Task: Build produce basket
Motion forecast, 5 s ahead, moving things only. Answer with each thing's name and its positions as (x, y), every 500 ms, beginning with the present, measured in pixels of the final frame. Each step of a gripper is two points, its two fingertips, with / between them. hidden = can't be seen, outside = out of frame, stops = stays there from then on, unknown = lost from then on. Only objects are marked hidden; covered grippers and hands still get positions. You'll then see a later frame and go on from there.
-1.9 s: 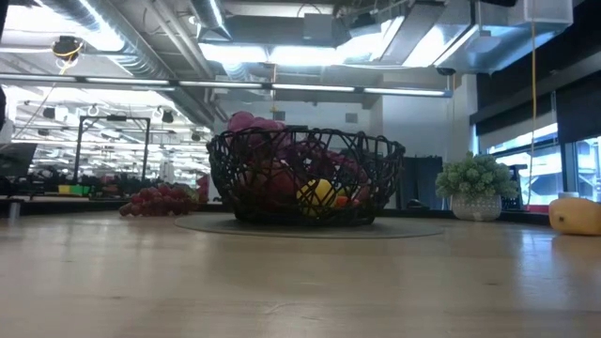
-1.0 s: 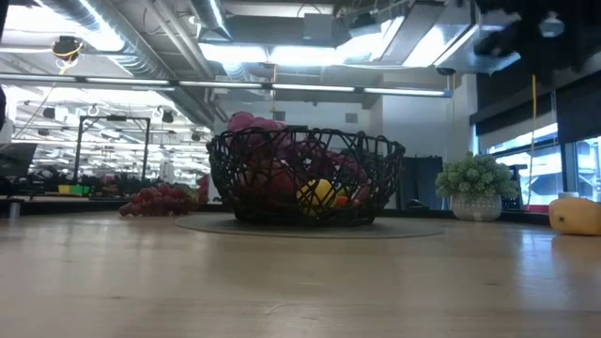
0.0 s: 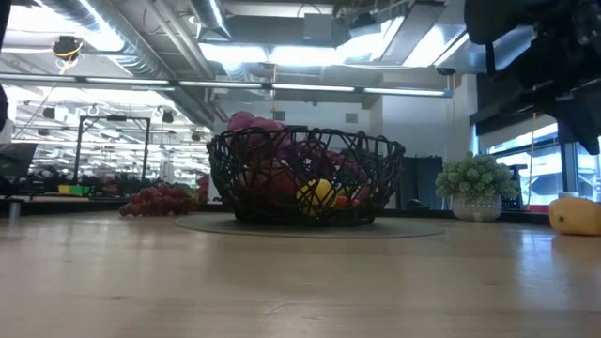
robot's right gripper: outside outside/(595, 155) outside/(592, 155) outside/(584, 156) (577, 155)/(558, 158) outside/(566, 158) outside/(560, 158) (597, 153)/(545, 162) (534, 139)/(558, 142) (518, 146)/(580, 143) (559, 190)/outside

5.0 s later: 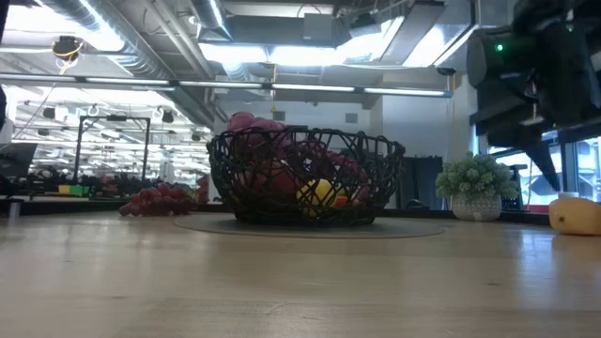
yellow mango: (578, 216) (585, 216) (587, 217) (559, 215) (517, 207) (496, 201) (486, 184) (462, 139) (419, 101) (370, 120) (347, 151)
robot's right gripper: (559, 190)/outside (551, 223)/outside (552, 226)/outside (550, 226)/(590, 229) (487, 209)/(520, 219) (479, 203)/(511, 216) (470, 192)/(496, 206) (462, 140)/(484, 152) (403, 77)/(418, 92) (358, 94)/(370, 110) (342, 156)/(354, 165)

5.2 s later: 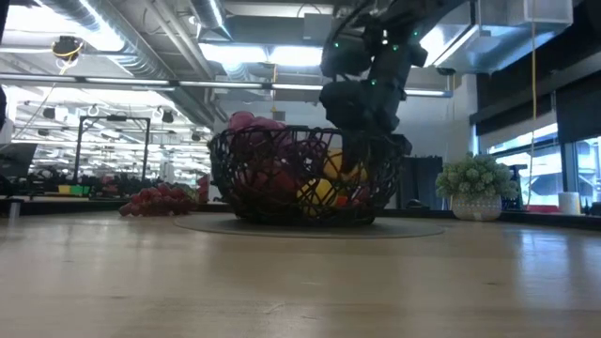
yellow mango: (346, 167) (347, 174) (346, 177) stops
robot's right gripper: (342, 169)/(357, 179) (345, 175)/(360, 186) (344, 174)/(361, 185) (340, 170)/(357, 182) (343, 161)/(363, 175) (354, 100)/(372, 116) outside/(398, 17) outside outside outside outside

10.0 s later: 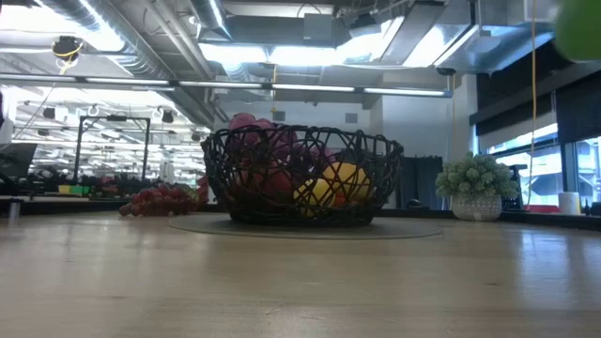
yellow mango: (346, 181) (346, 181) (346, 181) (346, 181) (346, 181) (346, 181) (346, 181) (350, 183) (354, 184) (357, 185) (359, 184)
green apple: (592, 23) (466, 26) (397, 44) (342, 64) (333, 96) (324, 128) (317, 154) (317, 159) (318, 164) stops
robot's left gripper: outside outside outside outside outside outside outside outside outside (252, 13)/(254, 12) (249, 21)/(251, 20)
robot's right gripper: outside (453, 11)/(456, 44) (363, 15)/(377, 45) (325, 43)/(342, 68) (310, 101)/(325, 116) (306, 151)/(317, 158) (299, 143)/(308, 156) (298, 160)/(310, 172) (301, 165)/(313, 174) (304, 165)/(313, 174) (300, 161)/(310, 172)

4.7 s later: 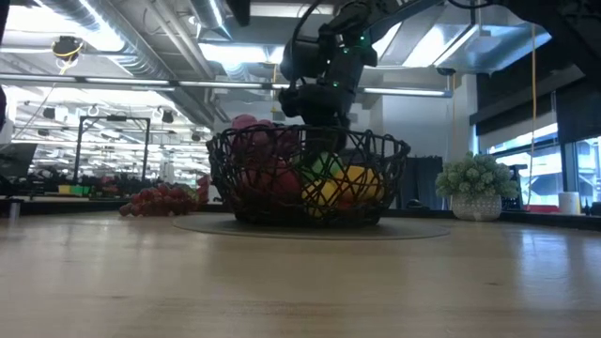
robot's left gripper: (248, 24)/(250, 24) (249, 21)/(251, 20) (249, 20)/(251, 20) (259, 16)/(262, 14) (275, 7)/(280, 4) stops
robot's right gripper: (304, 162)/(313, 174) (296, 160)/(306, 171) (292, 158)/(302, 170) (292, 158)/(302, 170) (289, 157)/(300, 169) (284, 152)/(298, 166) (285, 110)/(303, 130) (310, 84)/(326, 108) (336, 34)/(341, 61) outside outside

